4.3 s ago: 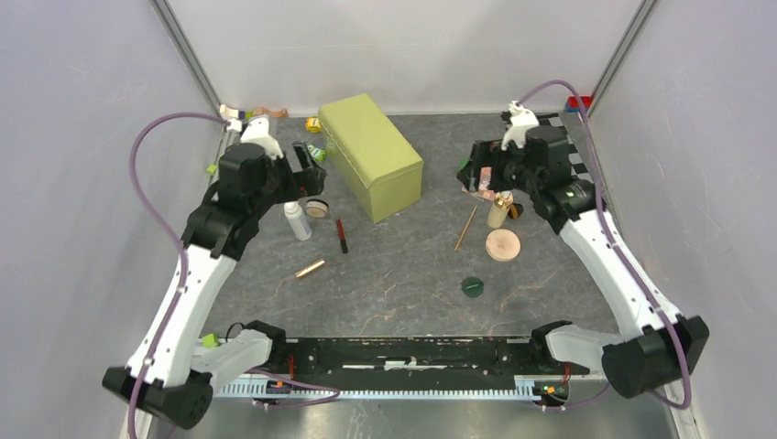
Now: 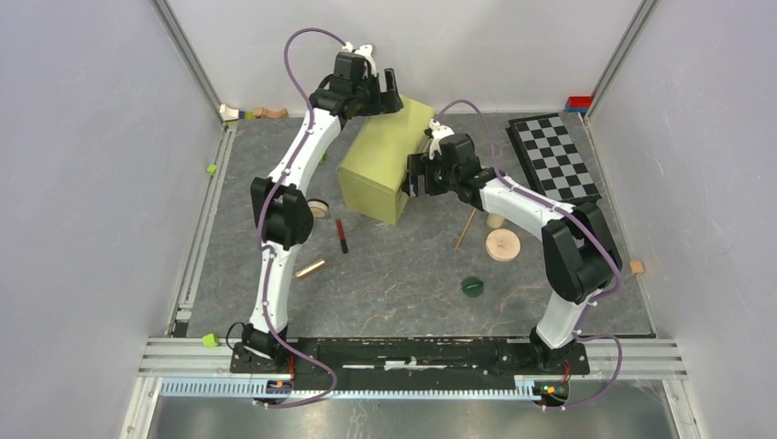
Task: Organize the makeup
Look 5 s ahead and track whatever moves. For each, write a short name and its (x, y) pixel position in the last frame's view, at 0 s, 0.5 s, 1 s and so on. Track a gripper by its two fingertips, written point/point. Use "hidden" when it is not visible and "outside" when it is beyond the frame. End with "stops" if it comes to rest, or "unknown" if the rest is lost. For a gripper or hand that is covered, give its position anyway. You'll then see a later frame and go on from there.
robot's left gripper: (377, 110)/(404, 107) (388, 112)/(416, 110) (357, 92)/(391, 90) (278, 159)/(318, 154) (254, 210)/(294, 206) (289, 229)/(323, 233) (296, 237)/(330, 242) (291, 235)/(325, 239) stops
robot's right gripper: (402, 188)/(428, 183) (403, 184)/(430, 179) (412, 179)/(440, 173) (400, 198)/(428, 190) (399, 203)/(428, 192) (387, 225)/(406, 208) (394, 229)/(414, 209) (403, 227)/(426, 209) (401, 229)/(425, 212) (387, 236)/(401, 214) (391, 244)/(401, 218)

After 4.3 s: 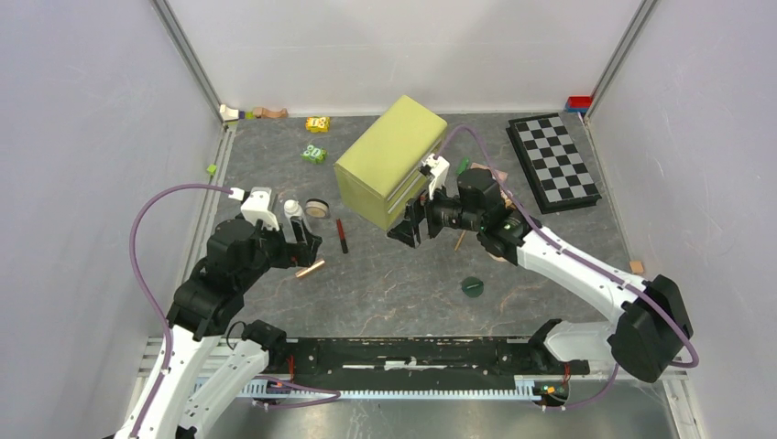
olive-green drawer box: (391, 161) (391, 161) (391, 161) (388, 160) (386, 159) (383, 158) (380, 157) (378, 156) stops
robot's left gripper: (285, 235)/(320, 237) (285, 235)/(320, 237) (285, 235)/(320, 237) (284, 235)/(320, 237) (285, 235)/(320, 237) (285, 235)/(320, 237) (285, 235)/(320, 237) (285, 235)/(320, 237) (284, 234)/(320, 237) (303, 167)/(340, 168) (333, 128)/(366, 131)
robot's right gripper: (388, 233)/(406, 213) (390, 246)/(399, 220) (397, 214)/(418, 199) (398, 195)/(423, 195) (397, 201)/(425, 198) (383, 195)/(411, 191) (362, 181)/(389, 177) (379, 183)/(406, 179) (390, 180)/(415, 182) (383, 168)/(399, 176) (391, 165)/(402, 175)

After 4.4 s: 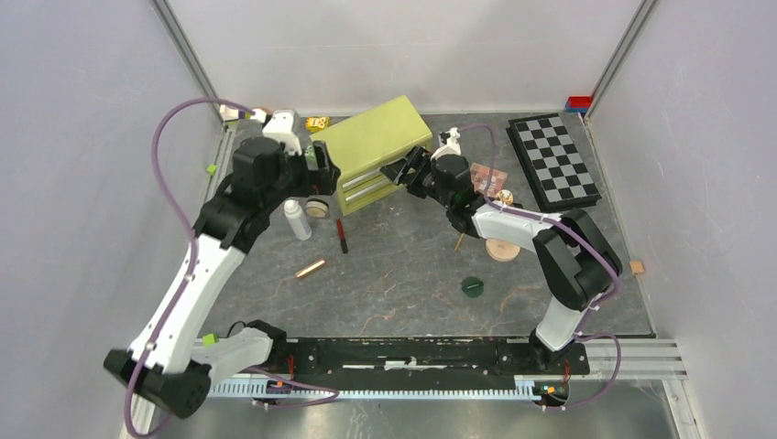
robot's left gripper: (301, 169)/(338, 170) (332, 129)/(366, 132) (331, 115)/(361, 117) stops
robot's right gripper: (383, 169)/(399, 177) (390, 164)/(402, 174) (392, 172)/(402, 181) (388, 166)/(397, 175) (387, 166)/(393, 174) (384, 164)/(389, 172) (382, 161)/(384, 165) (387, 160)/(387, 160) (398, 158)/(398, 158) (394, 152)/(396, 156) (392, 157)/(395, 163)

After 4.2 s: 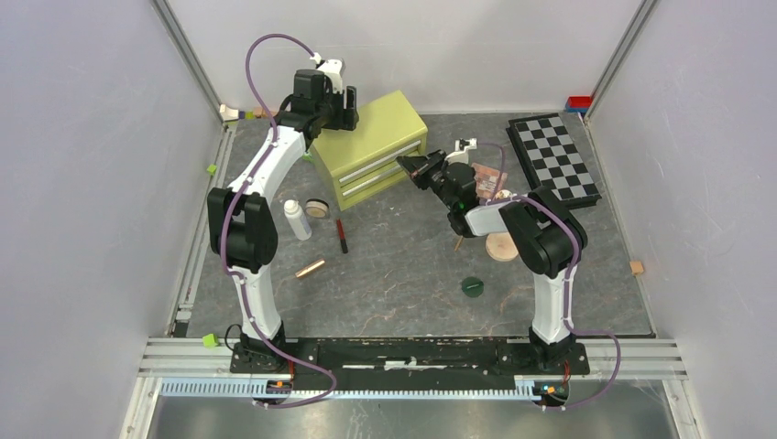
robot's left gripper: (336, 115)/(359, 119) (336, 115)/(359, 119) (336, 115)/(360, 119) (336, 115)/(360, 119) (337, 115)/(360, 119) (337, 114)/(360, 118) (341, 115)/(364, 120) (348, 117)/(369, 122) (344, 117)/(369, 123) (340, 117)/(369, 124) (350, 122)/(378, 135)

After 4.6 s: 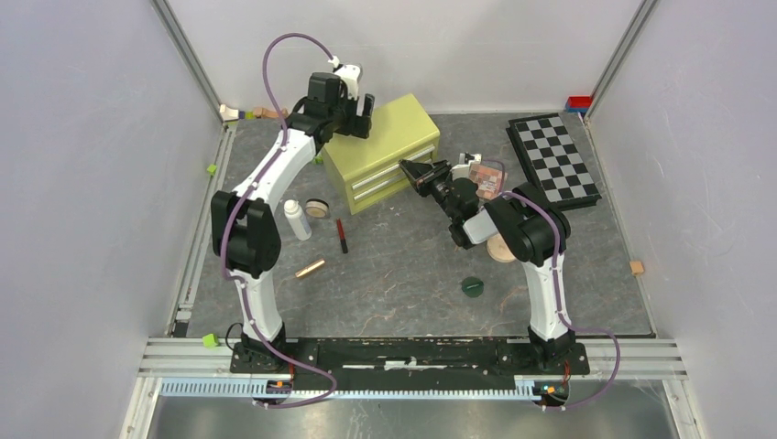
robot's left gripper: (341, 118)/(370, 126) (353, 124)/(381, 138) (359, 125)/(386, 141) (361, 125)/(387, 142) (364, 126)/(388, 143) (374, 136)/(395, 156) (375, 138)/(393, 158) (374, 138)/(393, 158) (372, 137)/(392, 156) (360, 131)/(381, 148) (357, 130)/(380, 148)

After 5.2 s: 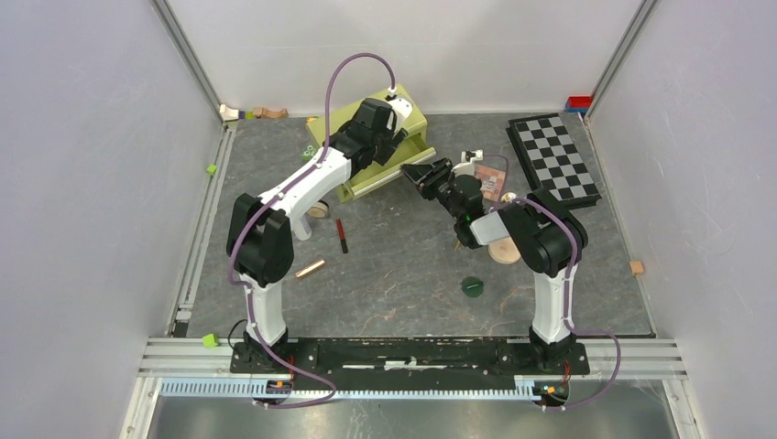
robot's left gripper: (356, 130)/(380, 148) (356, 131)/(379, 149) (361, 136)/(387, 154) (365, 158)/(392, 174) (376, 166)/(401, 181) (388, 181)/(410, 195) (397, 189)/(419, 205) (367, 162)/(391, 174) (382, 175)/(403, 188) (400, 189)/(420, 205) (402, 192)/(422, 209)
robot's right gripper: (403, 165)/(407, 171) (408, 158)/(416, 165) (420, 141)/(433, 146) (419, 133)/(429, 134) (413, 137)/(414, 137) (409, 142)/(409, 142) (408, 140)/(408, 140) (408, 140)/(408, 140) stops

